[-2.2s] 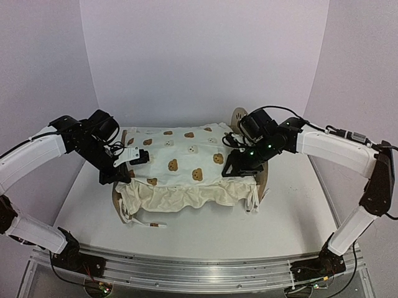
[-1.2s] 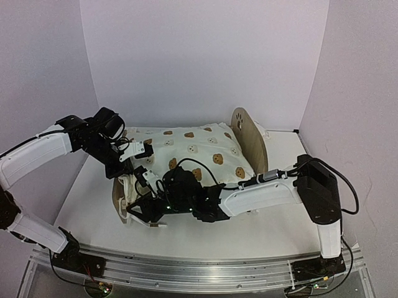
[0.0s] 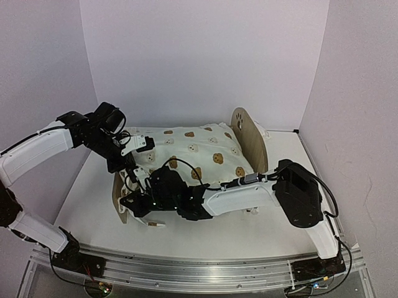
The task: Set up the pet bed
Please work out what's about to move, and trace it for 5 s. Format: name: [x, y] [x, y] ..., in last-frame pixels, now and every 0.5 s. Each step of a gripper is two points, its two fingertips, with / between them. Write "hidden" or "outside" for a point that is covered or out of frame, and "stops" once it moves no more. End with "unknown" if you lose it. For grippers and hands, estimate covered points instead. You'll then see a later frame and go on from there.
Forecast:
robot's left gripper: [134, 165]/[134, 166] [126, 138]/[131, 151] [110, 121]/[121, 136] [118, 150]/[122, 163] [117, 176]/[118, 184] [122, 194]/[120, 205] [123, 194]/[119, 209] [125, 192]/[124, 197] [136, 153]/[136, 154] [141, 137]/[141, 138] [122, 161]/[122, 162]
robot's right gripper: [122, 202]/[122, 202] [119, 182]/[119, 181] [118, 163]/[118, 163] [124, 185]/[124, 185] [127, 191]/[136, 185] [148, 197]/[158, 192] [148, 197]/[157, 193] [143, 215]/[151, 210] [134, 186]/[143, 181] [136, 184]/[146, 180] [133, 189]/[141, 186]

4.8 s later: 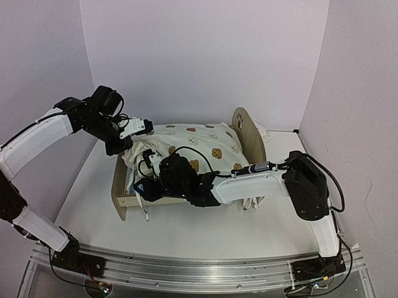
bear-print ruffled cushion: [188, 160] [185, 163] [185, 163] [185, 163] [185, 164] [187, 162] [194, 151] [198, 148] [201, 144] [193, 150] [190, 152]
wooden pet bed frame: [191, 165] [191, 165] [191, 165] [191, 165] [191, 166] [193, 164] [197, 156] [199, 152] [202, 150] [196, 154] [195, 155]
robot's left gripper: [131, 146]/[131, 147] [121, 168]/[122, 173] [105, 172]/[103, 191] [135, 182]/[133, 202] [139, 194]/[139, 208] [141, 197]/[141, 199] [146, 181]/[146, 184] [149, 174]/[150, 177] [153, 171]/[153, 173] [146, 179]/[147, 182] [146, 184]/[147, 187]
robot's right gripper: [135, 188]/[144, 184] [137, 194]/[145, 191] [152, 204]/[160, 199] [172, 203]/[182, 199] [176, 203]/[186, 200] [161, 223]/[168, 214] [143, 223]/[151, 210] [138, 212]/[148, 202] [138, 196]/[144, 192] [155, 216]/[155, 216] [158, 230]/[158, 230]

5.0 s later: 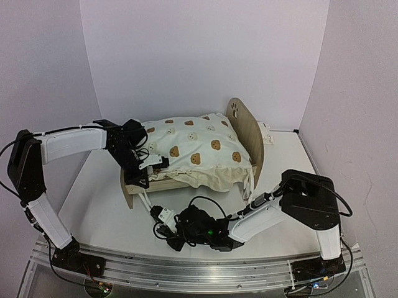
robot's left gripper: [146, 184]/[147, 187] [144, 176]/[143, 191] [139, 200]/[133, 223] [149, 210]/[143, 227] [145, 214]/[145, 214] [138, 204]/[138, 204] [139, 198]/[139, 198] [129, 201]/[129, 201] [127, 213]/[127, 213] [136, 203]/[136, 203] [154, 198]/[154, 198]
robot's right gripper: [158, 230]/[158, 230] [153, 233]/[153, 233] [148, 237]/[148, 237] [145, 228]/[145, 228] [148, 218]/[153, 214] [152, 226]/[161, 219] [159, 217]/[159, 217] [146, 158]/[147, 157] [138, 117]/[138, 117] [169, 188]/[169, 188] [156, 250]/[156, 250]

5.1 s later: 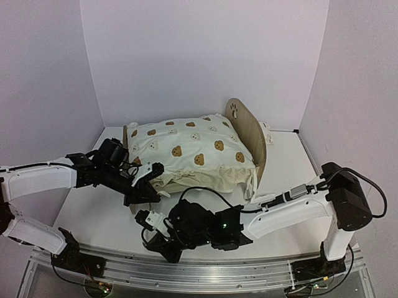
robot's left gripper: [159, 197]/[159, 200] [155, 187]/[156, 208] [138, 193]/[135, 212] [143, 207]/[139, 222] [141, 211]/[141, 211] [130, 204]/[130, 204] [131, 194]/[131, 194] [130, 200]/[130, 200] [139, 200]/[139, 200] [143, 201]/[143, 201] [145, 200]/[145, 200]
robot's right gripper: [148, 247]/[148, 247] [150, 230]/[150, 230] [149, 218]/[149, 218] [147, 214]/[147, 214] [146, 208]/[147, 208] [145, 204]/[151, 201] [148, 199]/[148, 199] [145, 202]/[145, 202] [142, 205]/[143, 205] [154, 216]/[160, 213] [153, 199]/[159, 197]

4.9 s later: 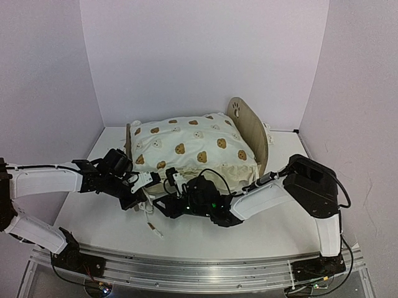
robot's left gripper: [145, 200]/[145, 200] [145, 199]/[145, 200] [144, 198]/[146, 203] [138, 202]/[133, 223] [157, 219]/[146, 238] [162, 230]/[154, 241] [158, 232]/[158, 232] [127, 212]/[127, 212] [111, 229]/[111, 229] stops
robot's right gripper: [154, 202]/[161, 200] [152, 197]/[156, 196] [151, 197]/[151, 197] [159, 205]/[159, 205] [159, 202]/[159, 202] [159, 202]/[159, 202] [160, 202]/[160, 202] [152, 170]/[152, 170] [158, 131]/[158, 131] [172, 125]/[172, 125] [171, 130]/[171, 130]

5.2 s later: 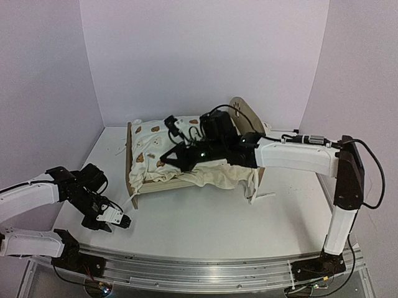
bear-print ruffled cushion: [192, 151] [192, 151] [192, 151] [192, 151] [190, 152] [188, 154] [188, 156] [188, 157] [183, 158] [162, 161] [149, 163]
wooden pet bed frame: [198, 154] [198, 154] [198, 154] [198, 154] [197, 154] [197, 154] [197, 154] [196, 154] [192, 156] [170, 161] [157, 165]
robot's left gripper: [113, 223]/[110, 231] [113, 217]/[110, 227] [127, 171]/[129, 190] [135, 169]/[135, 170] [131, 162]/[131, 162] [128, 173]/[128, 173] [124, 172]/[127, 183] [130, 161]/[134, 177] [131, 159]/[135, 175] [154, 165]/[156, 184] [185, 173]/[183, 196]
robot's right gripper: [161, 161]/[161, 161] [147, 252]/[149, 248] [192, 197]/[201, 191] [200, 174]/[217, 169] [213, 163]/[213, 163] [214, 161]/[214, 161] [218, 171]/[228, 168] [255, 128]/[273, 130] [252, 145]/[257, 146] [212, 174]/[226, 175] [235, 218]/[245, 212]

